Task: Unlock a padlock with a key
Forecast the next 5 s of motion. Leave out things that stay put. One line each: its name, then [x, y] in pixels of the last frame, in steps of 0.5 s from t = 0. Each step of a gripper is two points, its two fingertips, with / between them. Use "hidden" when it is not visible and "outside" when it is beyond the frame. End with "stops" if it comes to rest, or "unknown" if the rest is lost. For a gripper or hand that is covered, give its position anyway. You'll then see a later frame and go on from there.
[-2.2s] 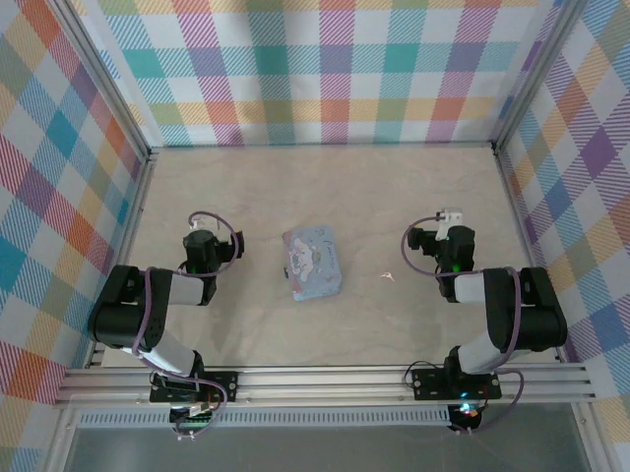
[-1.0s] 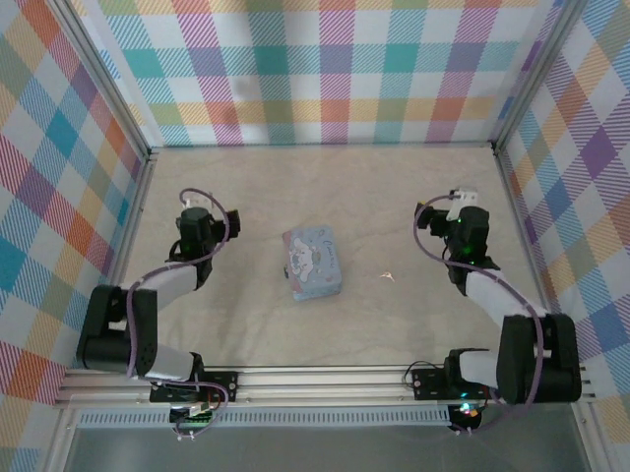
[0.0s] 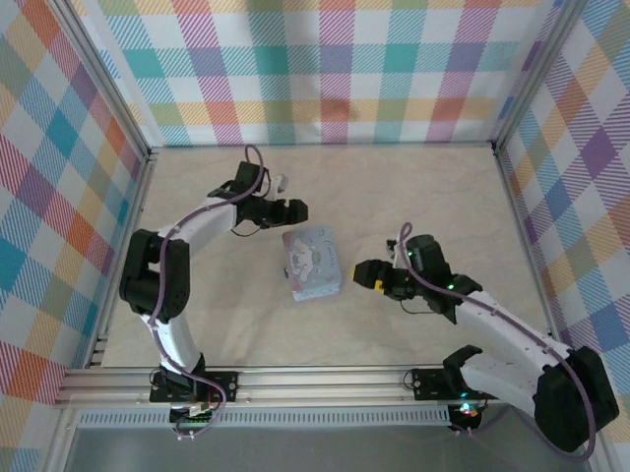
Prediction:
light blue cartoon tin box: [312, 263] [311, 264] [305, 266] [308, 258] [314, 247] [325, 239] stops
small blue padlock: [286, 271] [286, 274] [285, 282] [299, 279] [318, 271] [325, 264] stops
robot's left gripper: [287, 218]/[309, 217] [294, 228]/[314, 229] [280, 239]/[300, 240] [264, 250]/[280, 249] [286, 252]/[301, 250] [296, 239]/[313, 237] [296, 239]/[316, 237] [285, 241]/[306, 240] [289, 259]/[310, 257] stops
robot's right gripper: [353, 273]/[370, 281] [324, 293]/[342, 300] [318, 276]/[335, 283] [315, 245]/[329, 251] [330, 228]/[344, 234] [342, 223]/[356, 230] [344, 221]/[361, 229] [373, 236]/[392, 242] [383, 267]/[394, 269] [387, 271]/[393, 273] [386, 267]/[386, 267]

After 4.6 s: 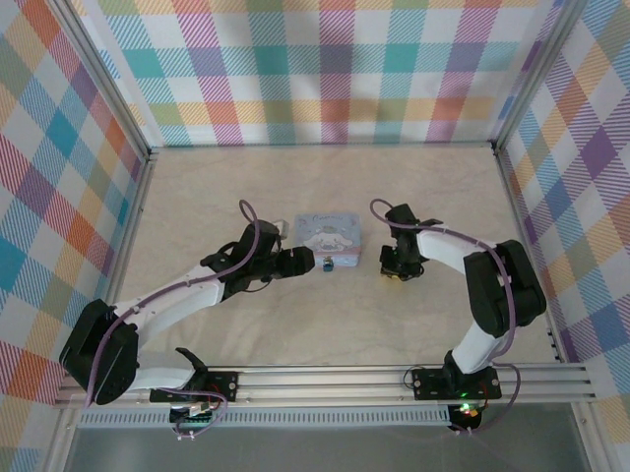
small silver keys on ring: [387, 275] hidden hidden [369, 233] [361, 228] [359, 227] [359, 228] [358, 228] [356, 230] [356, 239] [357, 247]
robot's left gripper: [291, 261]/[313, 259] [291, 260]/[313, 259] [296, 255]/[318, 254] [323, 228]/[344, 229] [346, 221]/[354, 226] [360, 229]/[364, 232] [359, 232]/[362, 235] [357, 233]/[357, 234] [355, 233]/[355, 234] [355, 247]/[355, 247] [354, 251]/[355, 251]
robot's right gripper: [388, 271]/[392, 272] [386, 266]/[387, 267] [388, 244]/[389, 244] [375, 230]/[375, 230] [364, 224]/[364, 224] [362, 223]/[362, 223] [361, 223]/[361, 223] [361, 224]/[361, 224] [360, 227]/[365, 230] [362, 228]/[366, 229] [357, 233]/[359, 232]

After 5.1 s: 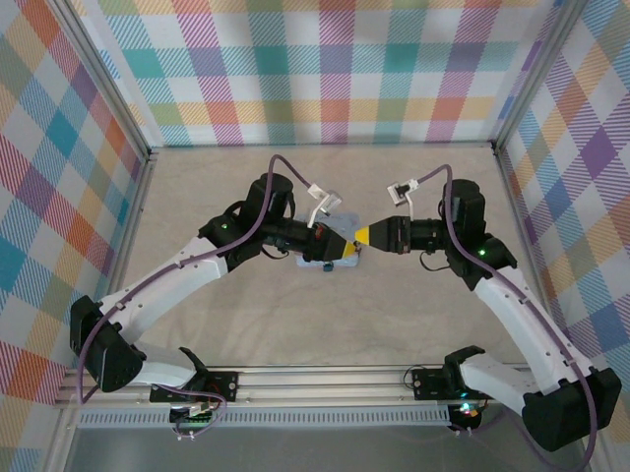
small silver keys on ring: [357, 248] [357, 248] [356, 245] [367, 232] [369, 210] [360, 198] [346, 204] [337, 206] [338, 209] [334, 214] [318, 222]
robot's left gripper: [355, 251]/[355, 251] [355, 253]/[355, 253] [348, 245]/[353, 253] [344, 236]/[353, 243] [328, 219]/[342, 213] [315, 206]/[326, 192] [334, 195]/[338, 178] [345, 198]/[348, 187] [347, 193]/[347, 193] [335, 202]/[336, 202] [316, 207]/[316, 207]
robot's right gripper: [355, 235]/[357, 234] [355, 240]/[355, 240] [357, 237]/[357, 237] [366, 228]/[366, 228] [377, 208]/[378, 208] [361, 191]/[362, 190] [346, 205]/[347, 204] [341, 205]/[341, 204] [340, 206]/[340, 205] [343, 228]/[363, 203] [351, 220]/[385, 205]

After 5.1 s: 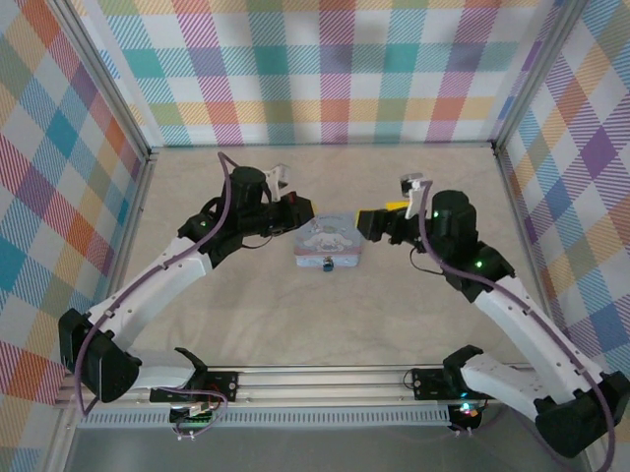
small silver keys on ring: [315, 223] [318, 221] [333, 221] [334, 222] [334, 226] [335, 229] [338, 231] [340, 233] [353, 229] [371, 233] [379, 245]
robot's left gripper: [315, 209]/[315, 209] [321, 205]/[321, 205] [335, 206]/[335, 206] [338, 205]/[338, 205] [335, 205]/[337, 205] [326, 211]/[335, 211] [336, 217]/[336, 217] [332, 217]/[338, 218] [312, 222]/[330, 222] [283, 262]/[309, 258] [278, 230]/[306, 220]
robot's right gripper: [359, 210]/[386, 204] [351, 217]/[355, 221] [339, 214]/[340, 215] [336, 216]/[336, 217] [336, 216]/[336, 216] [338, 225]/[339, 225] [341, 229]/[341, 229] [343, 228]/[343, 228] [357, 225]/[357, 225] [376, 231]/[376, 231] [383, 244]/[384, 244]

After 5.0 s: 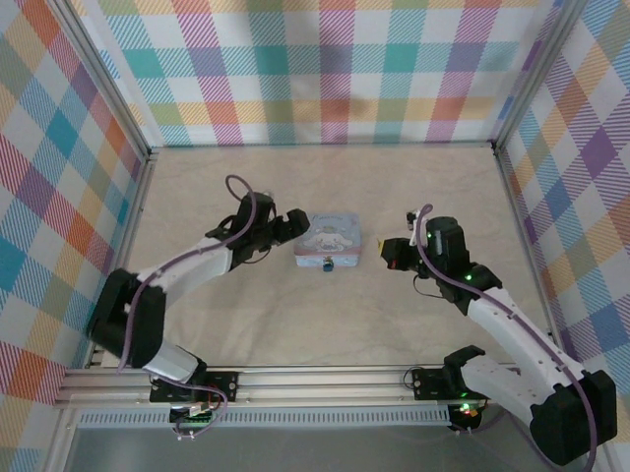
light blue cartoon tin box: [328, 240] [333, 241] [337, 243] [339, 244] [341, 243] [345, 238] [346, 239] [349, 241] [352, 242] stops
small blue padlock: [328, 265] [330, 265] [330, 266] [331, 266] hidden [337, 262] [344, 263] [348, 265] [353, 267] stops
robot's left gripper: [278, 231]/[305, 221] [303, 215]/[327, 206] [312, 218]/[337, 210] [296, 238]/[321, 235] [315, 259]/[341, 266] [329, 259]/[352, 269] [344, 263]/[362, 274] [350, 265]/[363, 273] [357, 271]/[371, 281] stops
robot's right gripper: [383, 244]/[384, 244] [388, 246]/[389, 246] [390, 250]/[390, 250] [389, 217]/[390, 218] [380, 204]/[380, 204] [377, 208]/[378, 208] [375, 212]/[375, 212] [376, 211]/[376, 211] [376, 211]/[376, 211] [381, 207]/[381, 207] [398, 229]/[399, 229]

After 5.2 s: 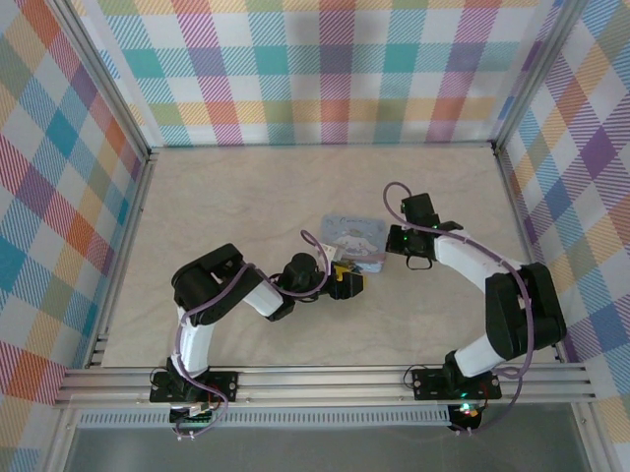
light blue cartoon tin box: [353, 244] [351, 242] [348, 243] [348, 244] [349, 243] [350, 240] [351, 236] [352, 234] stops
small blue padlock: [355, 268] [351, 267] [348, 268] [347, 268] [347, 267] [351, 260] [355, 254] [356, 249] [357, 243] [356, 240] [355, 238]
small silver keys on ring: hidden hidden hidden hidden hidden hidden [382, 256] [378, 261] [373, 269] [374, 264] [374, 257]
robot's left gripper: [356, 271]/[369, 279] [357, 270]/[371, 277] [354, 273]/[363, 277] [350, 273]/[356, 275] [351, 273]/[354, 273] [352, 272]/[354, 272] [357, 262]/[359, 262] [362, 251]/[364, 250] [361, 249]/[363, 249] [360, 246]/[361, 245] [358, 244]/[360, 243]
robot's right gripper: [394, 241]/[395, 242] [387, 243]/[388, 243] [387, 245]/[388, 245] [387, 246]/[387, 246] [387, 246]/[388, 246] [390, 247]/[391, 247] [388, 251]/[388, 251] [380, 256]/[380, 256] [374, 267]/[374, 267] [379, 249]/[380, 250] [374, 258]/[374, 259]

